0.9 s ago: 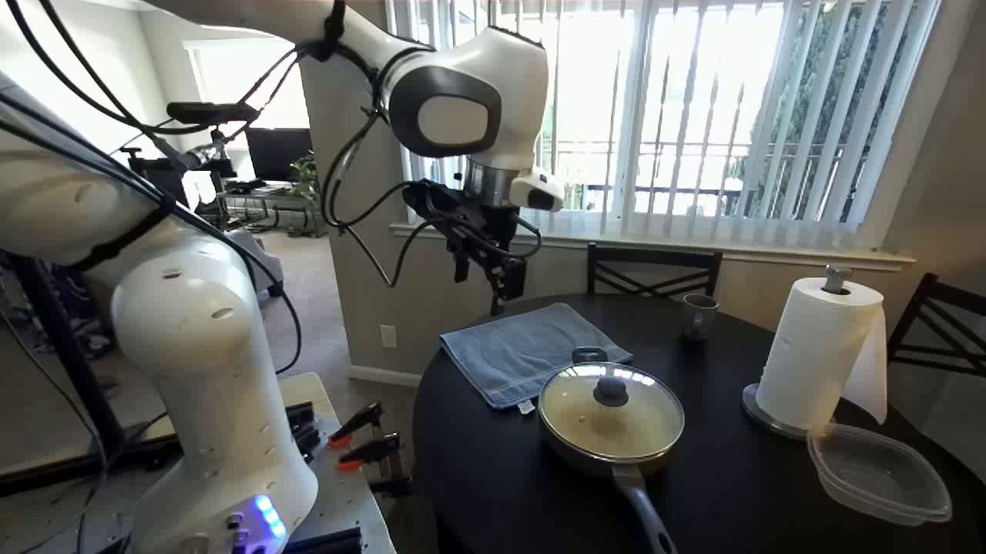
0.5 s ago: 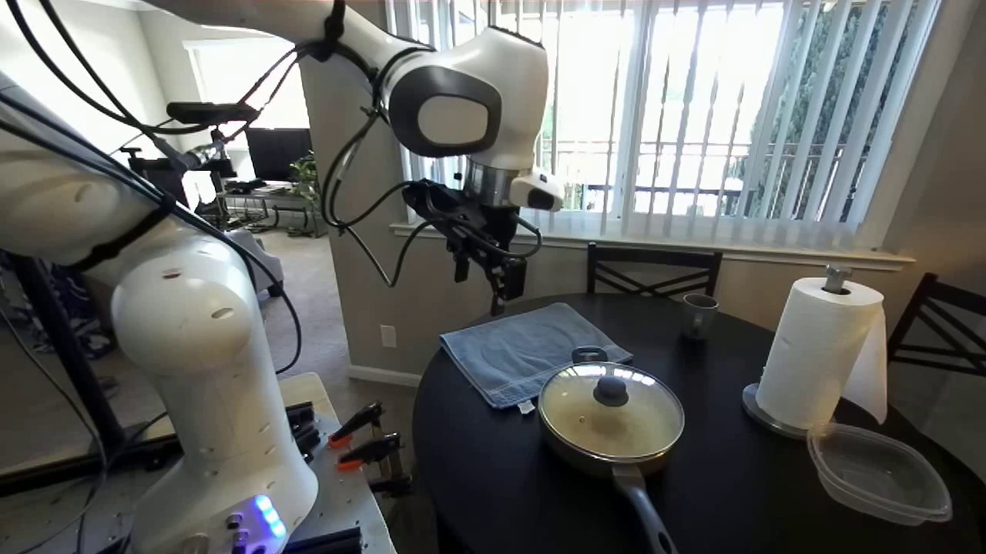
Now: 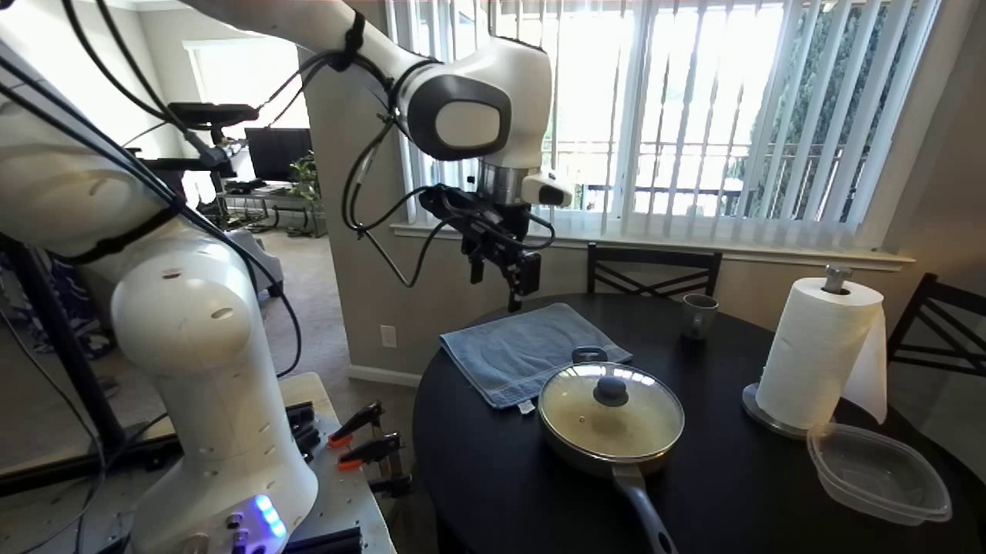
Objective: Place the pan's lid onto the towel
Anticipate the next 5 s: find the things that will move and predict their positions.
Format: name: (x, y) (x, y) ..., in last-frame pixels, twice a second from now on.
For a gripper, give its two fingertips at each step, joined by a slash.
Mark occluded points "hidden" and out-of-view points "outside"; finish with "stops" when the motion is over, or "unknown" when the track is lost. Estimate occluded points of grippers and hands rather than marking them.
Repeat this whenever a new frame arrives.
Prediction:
glass pan lid with dark knob: (610, 408) (610, 408) (610, 408) (610, 408) (610, 408) (610, 408) (610, 408) (610, 408) (611, 408) (610, 391) (591, 357)
gripper: (512, 311)/(478, 285) (571, 336)/(534, 318) (601, 372)/(564, 351) (621, 385)/(584, 363) (630, 395)/(594, 372) (634, 396)/(597, 373) (634, 403)/(597, 378) (629, 402)/(596, 379) (622, 400)/(600, 385) (620, 391)/(598, 376) (607, 345)/(585, 333)

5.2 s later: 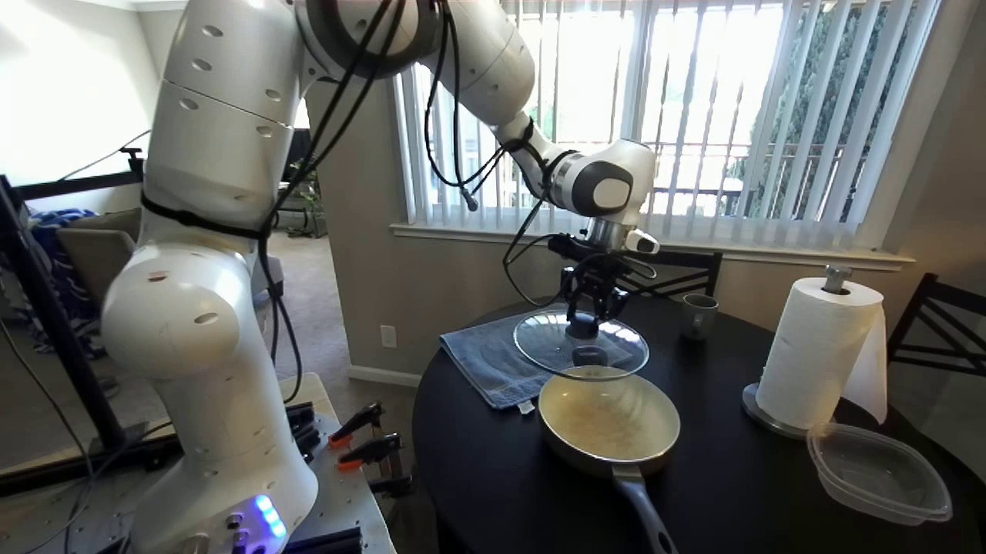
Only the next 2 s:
glass pan lid with dark knob: (581, 342) (544, 331) (525, 331) (529, 334) (531, 344)
gripper: (592, 334)/(571, 322) (555, 321)/(535, 313) (533, 324)/(515, 317) (542, 326)/(524, 319) (549, 328)/(524, 317)

